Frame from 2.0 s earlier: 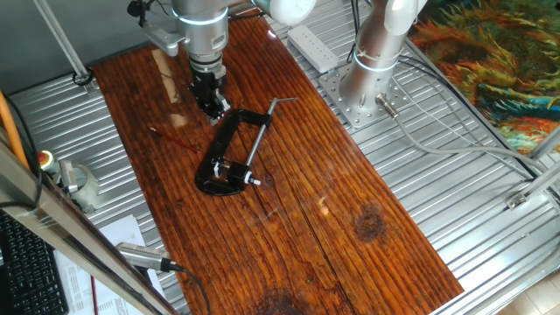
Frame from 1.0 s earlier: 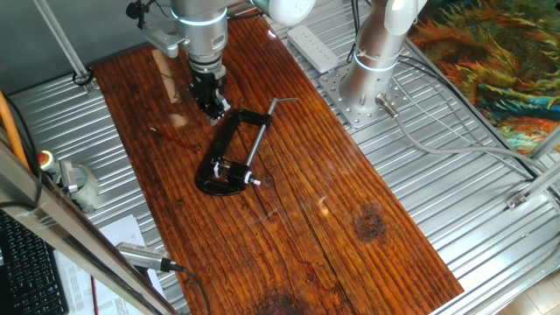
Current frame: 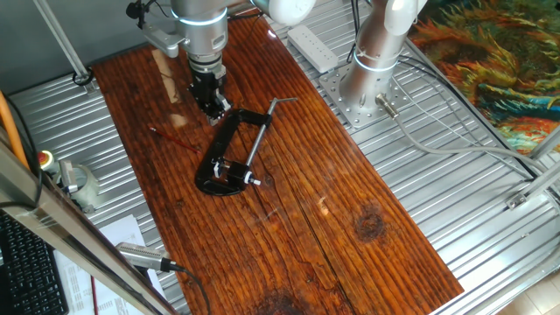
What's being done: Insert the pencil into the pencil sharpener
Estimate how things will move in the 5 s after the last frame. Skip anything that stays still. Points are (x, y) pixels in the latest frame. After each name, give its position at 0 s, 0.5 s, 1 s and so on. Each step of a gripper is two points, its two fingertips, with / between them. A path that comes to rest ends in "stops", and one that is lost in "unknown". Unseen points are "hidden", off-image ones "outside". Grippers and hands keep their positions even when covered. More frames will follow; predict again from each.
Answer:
gripper: (212, 122)/(212, 122) (212, 122)/(212, 122) (212, 122)/(212, 122) (212, 122)/(212, 122) (212, 122)/(212, 122) (208, 121)/(208, 121) (203, 120)/(203, 120) (200, 121)/(200, 121) stops

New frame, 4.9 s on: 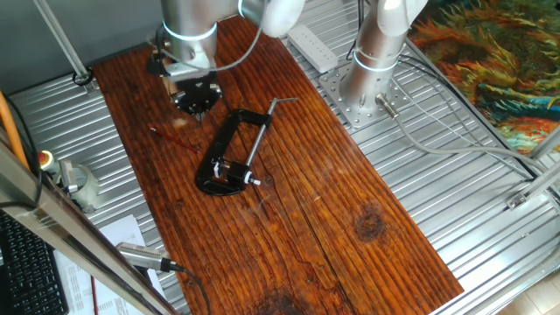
gripper: (198, 118)/(198, 118) (193, 124)/(193, 124) (192, 129)/(192, 129) (193, 129)/(193, 129) (190, 129)/(190, 129) (188, 127)/(188, 127) (188, 127)/(188, 127) (189, 128)/(189, 128) (189, 128)/(189, 128) (189, 127)/(189, 127) (186, 127)/(182, 132)

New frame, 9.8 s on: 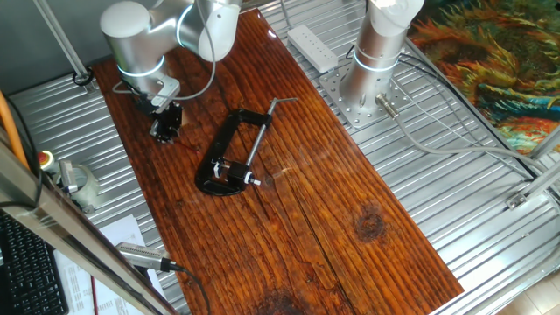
red pencil: (175, 140) (175, 140) (175, 140) (175, 140) (175, 139) (172, 136) (169, 135) (170, 140) (172, 145) (173, 151) (179, 154)
gripper: (176, 138)/(172, 143) (176, 136)/(172, 141) (174, 137)/(170, 142) (174, 138)/(171, 143) (174, 139)/(172, 141) (171, 137)/(170, 138) (165, 135)/(164, 136) (166, 138)/(165, 140) (167, 145)/(166, 146) (169, 150)/(168, 151) (172, 151)/(171, 152)

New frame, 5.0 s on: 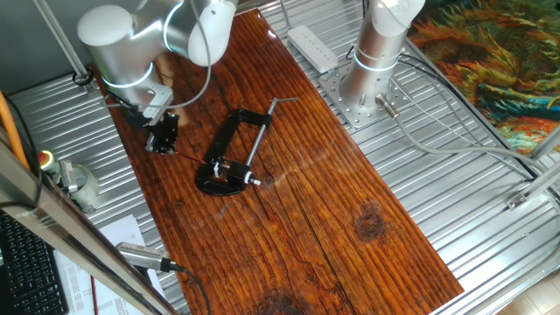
red pencil: (179, 154) (185, 156) (185, 156) (185, 157) (186, 156) (186, 157) (189, 157) (191, 158) (193, 158) stops
gripper: (173, 152)/(172, 153) (177, 153)/(176, 155) (177, 154)/(177, 155) (177, 154)/(176, 155) (177, 154)/(177, 155) (178, 155)/(177, 156) (180, 157)/(179, 158) (181, 156)/(180, 158) (183, 157)/(183, 158) stops

